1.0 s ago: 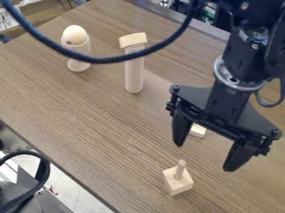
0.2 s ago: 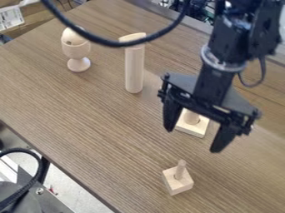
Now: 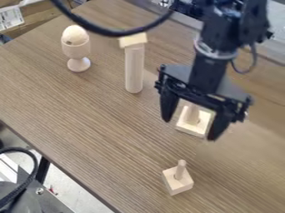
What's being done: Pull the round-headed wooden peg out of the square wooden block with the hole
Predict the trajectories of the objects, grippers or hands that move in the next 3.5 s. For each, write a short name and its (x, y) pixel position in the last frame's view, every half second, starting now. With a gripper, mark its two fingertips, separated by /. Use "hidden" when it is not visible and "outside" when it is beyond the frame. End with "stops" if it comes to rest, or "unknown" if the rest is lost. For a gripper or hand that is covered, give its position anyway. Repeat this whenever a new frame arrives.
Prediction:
round-headed wooden peg: (194, 107) (194, 107) (194, 107) (194, 107) (194, 107) (198, 88) (202, 76) (207, 77)
black robot gripper: (167, 121)/(211, 140) (170, 103)/(213, 117) (180, 102)/(220, 114) (182, 99)/(215, 109) (188, 100)/(205, 105) (191, 80)/(209, 85) (195, 68)/(212, 73) (200, 69)/(216, 73)

